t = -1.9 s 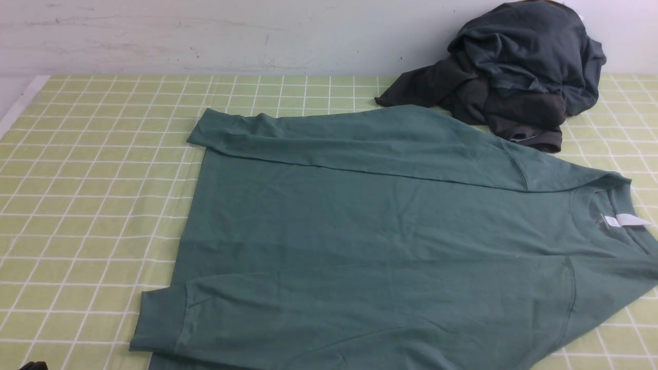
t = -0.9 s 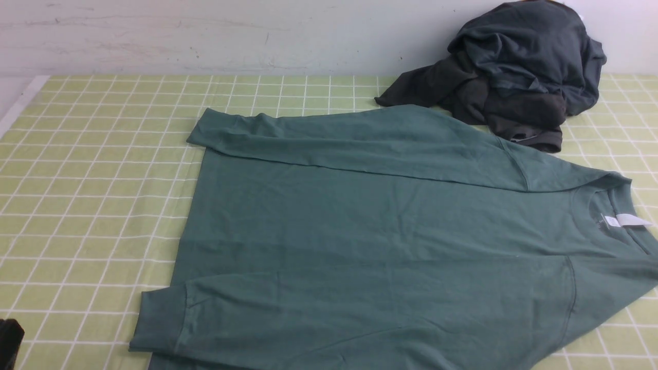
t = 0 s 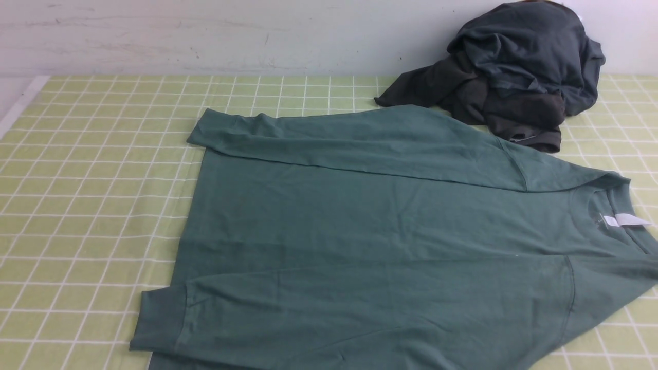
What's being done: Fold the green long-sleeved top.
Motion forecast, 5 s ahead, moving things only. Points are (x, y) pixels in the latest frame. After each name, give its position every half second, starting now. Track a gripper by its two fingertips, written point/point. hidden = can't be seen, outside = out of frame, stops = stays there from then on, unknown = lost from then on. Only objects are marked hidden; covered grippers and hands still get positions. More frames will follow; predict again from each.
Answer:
robot's left gripper: outside (46, 275)/(46, 275) (140, 295)/(148, 295) (148, 298)/(165, 299) (165, 181)/(167, 182) (195, 151)/(208, 154) (186, 120)/(212, 118) (201, 127)/(201, 127) (177, 155)/(178, 155) (118, 256)/(146, 264) outside
robot's right gripper: outside (652, 267)/(652, 267) (587, 258)/(587, 258) (573, 255)/(573, 255) (568, 260)/(568, 260) (566, 262)/(566, 262) (565, 263)/(565, 263) (561, 266)/(561, 266) (554, 271)/(554, 271) (539, 284)/(539, 284) (531, 280)/(531, 280)

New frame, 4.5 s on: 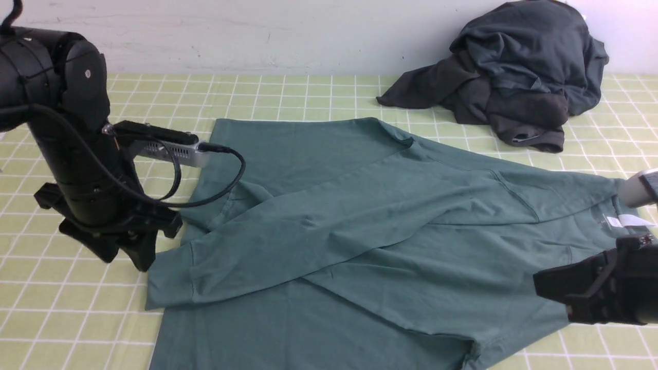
green long-sleeved top: (374, 252) (377, 250) (380, 249) (382, 248) (382, 247) (384, 246) (375, 216) (373, 179) (380, 168) stops
robot's left gripper: (118, 256)/(146, 264) outside (165, 369)/outside (159, 359)/(160, 360) (164, 353)/(164, 353) (175, 346)/(175, 347) (175, 261)/(176, 262) (179, 93)/(180, 93) (207, 91)/(216, 92) (156, 54)/(180, 61) (117, 5)/(117, 5)
robot's right gripper: (539, 284)/(539, 284) (531, 280)/(531, 280) (519, 282)/(519, 282) (570, 216)/(572, 209) (592, 316)/(587, 292) (585, 322)/(581, 305) (600, 274)/(600, 273) (556, 176)/(557, 175) (529, 140)/(534, 137) (597, 155)/(619, 149) (612, 211)/(643, 218)

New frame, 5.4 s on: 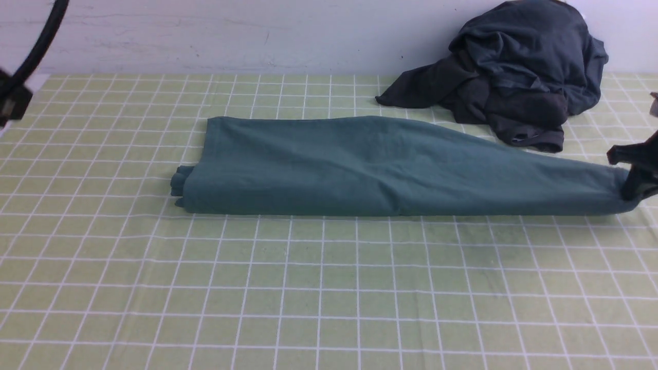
green long-sleeved top: (383, 172) (365, 171) (347, 170) (343, 174) stops
robot's left gripper: (18, 102)/(18, 102) (32, 302)/(32, 302) (66, 311)/(66, 311) (71, 307)/(71, 307) stops
robot's right gripper: (628, 201)/(631, 202) (609, 35)/(612, 35) (296, 81)/(299, 80) (259, 113)/(283, 108) (240, 168)/(243, 167) outside outside (617, 255)/(617, 255) (622, 366)/(622, 366) outside outside

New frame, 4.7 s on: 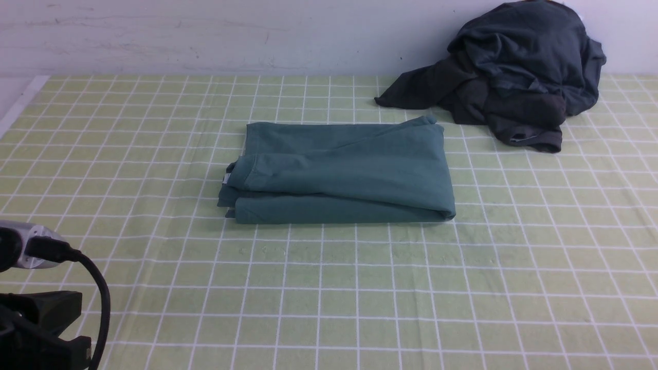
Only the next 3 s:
robot's left gripper: (74, 303)/(75, 303) (73, 304)/(73, 304) outside (21, 335)/(21, 335) (35, 368)/(35, 368) stops

